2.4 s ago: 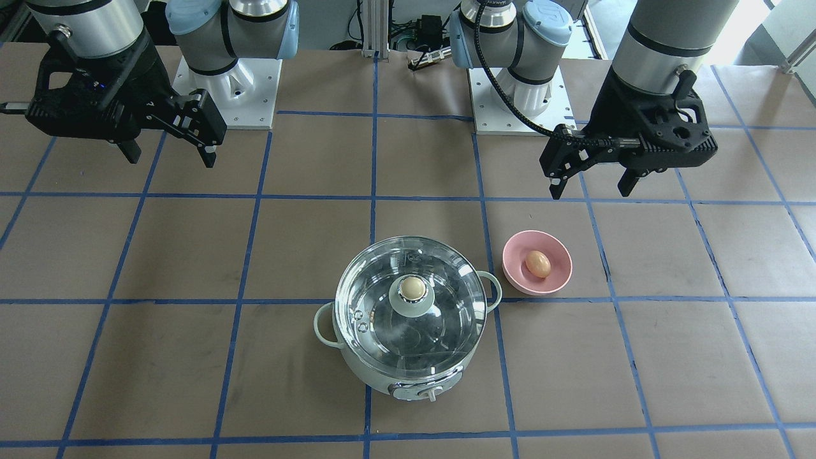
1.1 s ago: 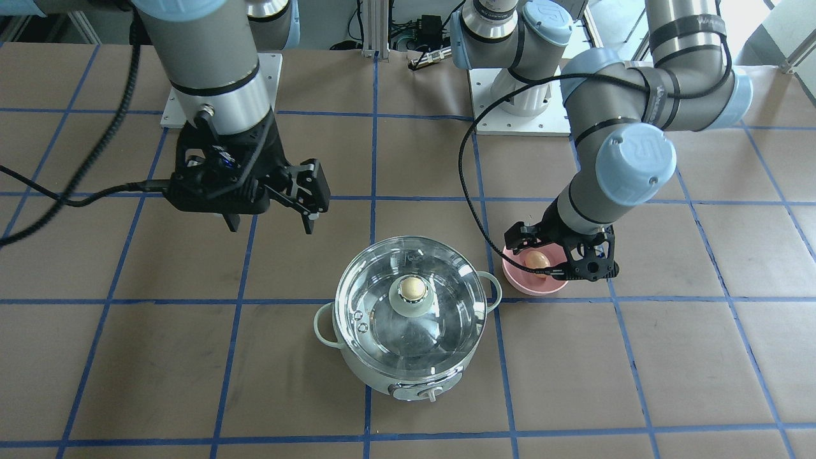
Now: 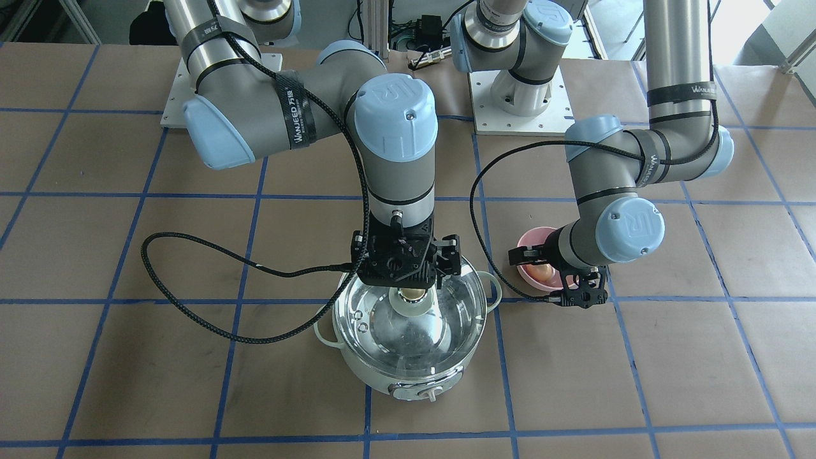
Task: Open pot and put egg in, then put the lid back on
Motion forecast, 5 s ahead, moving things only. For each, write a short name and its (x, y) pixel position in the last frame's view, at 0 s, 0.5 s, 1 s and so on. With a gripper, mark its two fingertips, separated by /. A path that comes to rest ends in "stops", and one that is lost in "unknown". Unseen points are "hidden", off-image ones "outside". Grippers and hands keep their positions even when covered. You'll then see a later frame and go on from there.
glass pot lid with knob: (411, 302) (411, 302) (411, 302) (404, 304) (336, 296) (238, 282) (167, 269) (97, 256) stops
brown egg: (542, 272) (542, 272) (542, 272) hidden hidden (545, 270) (551, 268) (557, 265) (518, 277) (483, 291) (448, 305)
robot's left gripper: (559, 258)/(517, 261) (565, 258)/(522, 262) (565, 258)/(523, 261) (567, 257)/(525, 260) (564, 258)/(522, 261) (561, 260)/(526, 262) (553, 262)/(533, 263) (562, 254)/(541, 255) (530, 261)/(506, 264) (446, 289)/(422, 295) (424, 302)/(401, 307)
robot's right gripper: (433, 288)/(376, 283) (435, 291)/(382, 288) (431, 293)/(390, 291) (426, 289)/(395, 289) (367, 275)/(332, 277) (212, 246)/(172, 248) (121, 230)/(80, 233) (108, 229)/(66, 233) stops

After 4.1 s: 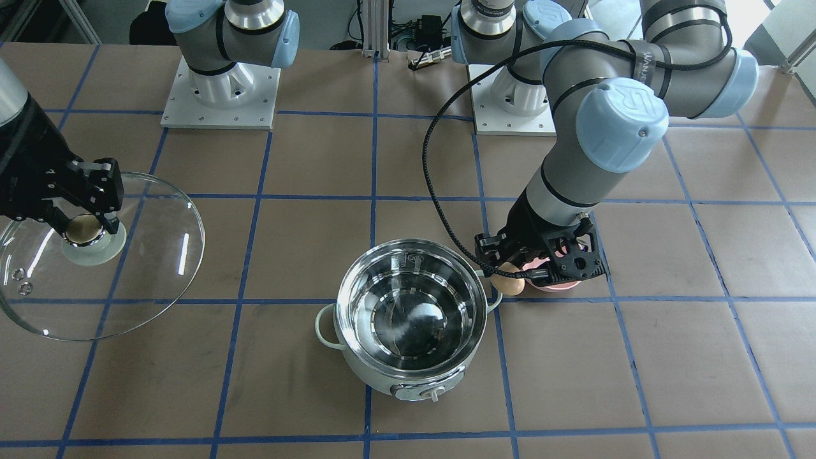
glass pot lid with knob: (97, 256) (97, 255) (98, 254) (98, 252) (174, 258) (250, 263) (322, 272) (389, 287) (401, 292) (412, 297) (416, 301)
brown egg: (509, 280) (474, 295) (440, 309) (405, 323) (391, 315) (377, 307) (370, 303) stops
robot's left gripper: (511, 268)/(487, 272) (434, 295)/(411, 300) (423, 302)/(401, 308) (430, 298)/(396, 306) (453, 245)/(401, 254) (476, 154)/(421, 159) (508, 139)/(451, 137) (583, 160)/(525, 154) stops
robot's right gripper: (108, 229)/(66, 232) (109, 227)/(68, 230) (109, 225)/(68, 230) (109, 225)/(67, 229) (127, 216)/(85, 219) (251, 230)/(214, 230) (341, 249)/(307, 249) (402, 264)/(370, 263) (422, 274)/(392, 272) (432, 281)/(403, 279) (431, 287)/(401, 286)

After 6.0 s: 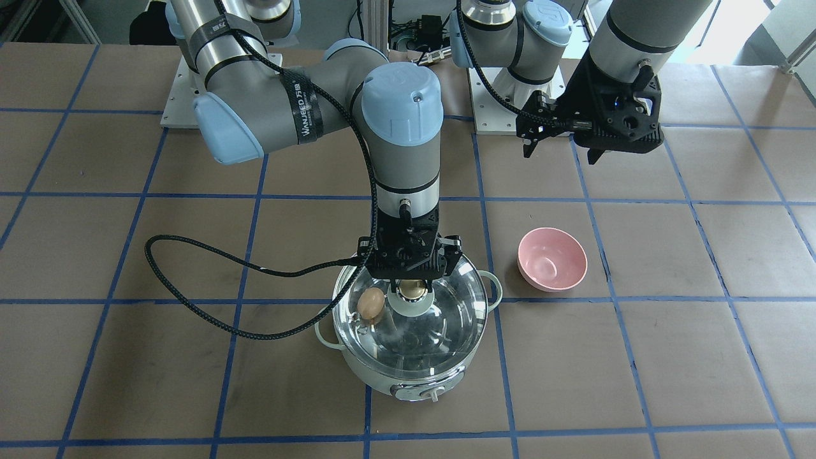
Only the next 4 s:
robot's right gripper: (424, 292)/(393, 291) (425, 291)/(394, 291) (429, 293)/(398, 293) (428, 293)/(398, 294) (427, 293)/(397, 294) (425, 291)/(395, 292) (426, 291)/(395, 292) (425, 269)/(366, 270) (285, 222)/(215, 219)

